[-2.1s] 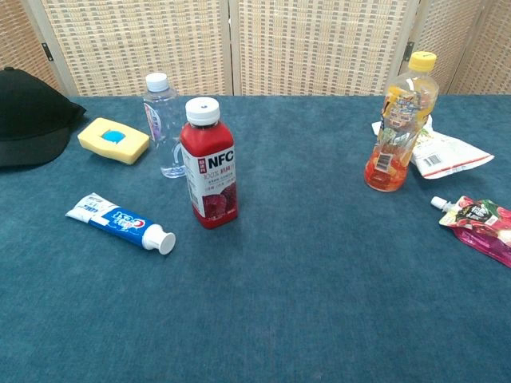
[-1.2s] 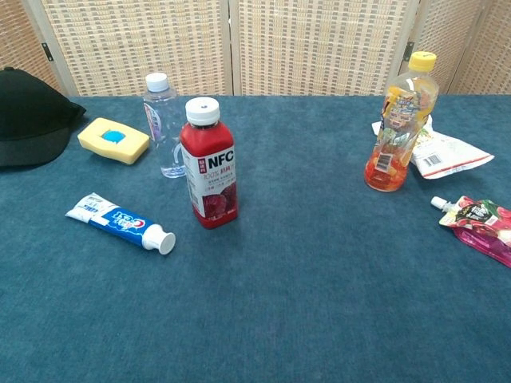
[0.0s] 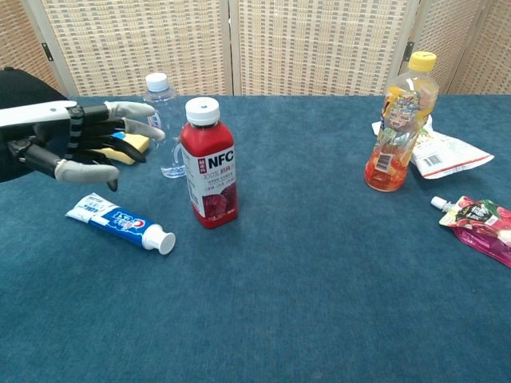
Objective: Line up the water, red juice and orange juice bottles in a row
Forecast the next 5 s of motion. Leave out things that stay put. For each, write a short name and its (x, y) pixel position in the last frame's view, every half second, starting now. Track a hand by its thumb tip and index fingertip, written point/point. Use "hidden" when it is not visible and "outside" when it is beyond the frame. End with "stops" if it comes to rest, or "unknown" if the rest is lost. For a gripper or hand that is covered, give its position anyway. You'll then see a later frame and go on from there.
red NFC juice bottle: (209, 165) (209, 165) (209, 165) (210, 165) (218, 167) (224, 164) (234, 156) (278, 157) (302, 172) (298, 177) (291, 179)
left robot hand: (117, 173)/(153, 111) (141, 169)/(171, 112) (163, 165)/(187, 111) (186, 164)/(208, 114) (219, 173)/(237, 121) (240, 166)/(254, 123) (259, 153)/(272, 125) (306, 157)/(313, 126) (332, 173)/(336, 137) (327, 173)/(328, 110) (302, 162)/(307, 93)

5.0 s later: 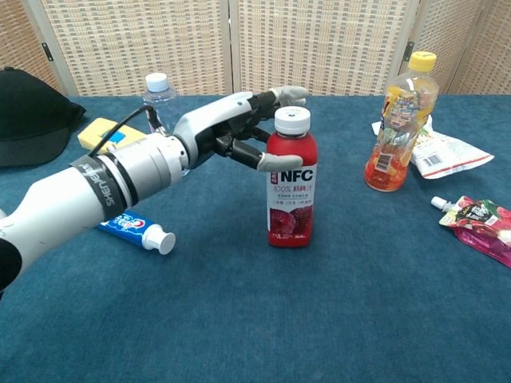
clear water bottle: (167, 126) (167, 126) (167, 126) (167, 126) (167, 126) (167, 127) (168, 131) (168, 136) (165, 133) (160, 134) (169, 150)
left robot hand: (302, 162)/(307, 93) (253, 124)/(259, 54) (192, 67)/(191, 3) (160, 82)/(158, 27) (162, 112)/(160, 66) (176, 126)/(174, 85) (180, 122)/(182, 93) (174, 123)/(182, 97) (173, 118)/(176, 99) (165, 108)/(172, 90) (174, 124)/(187, 99)

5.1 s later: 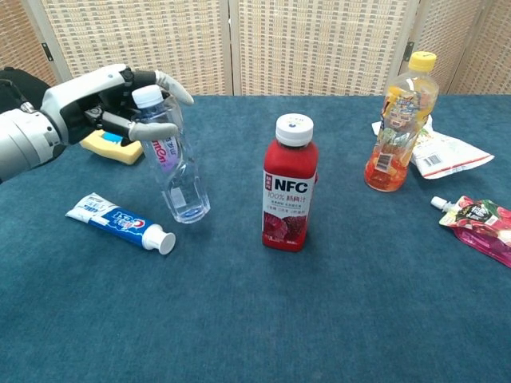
clear water bottle: (172, 155) (195, 170) (198, 180) (204, 187) stops
left robot hand: (176, 129)/(192, 102) (203, 149)/(220, 117) (207, 163)/(227, 108) (206, 162)/(229, 88) (182, 123)/(199, 46) (106, 76)/(113, 3) (42, 69)/(38, 0) outside outside outside outside
right robot hand: outside outside outside outside outside outside outside outside outside (489, 102)/(484, 41) (433, 115)/(431, 60)

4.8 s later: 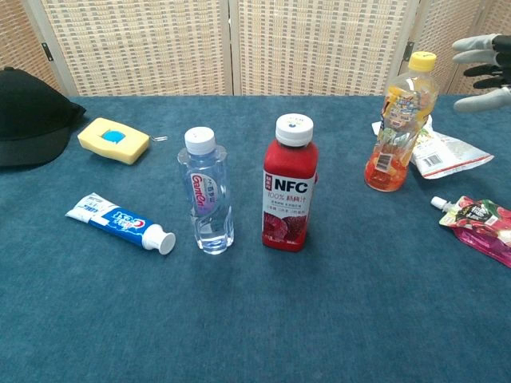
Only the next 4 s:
orange juice bottle with yellow cap: (402, 123) (402, 123) (397, 122) (400, 118) (402, 139) (395, 165) (387, 169) stops
right robot hand: (455, 106)/(454, 45) (401, 129)/(397, 81) (386, 124)/(378, 94) (386, 119)/(377, 96) (390, 144)/(370, 117) (385, 173)/(360, 143) (380, 178)/(353, 139) (387, 181)/(357, 118) (436, 158)/(402, 79)

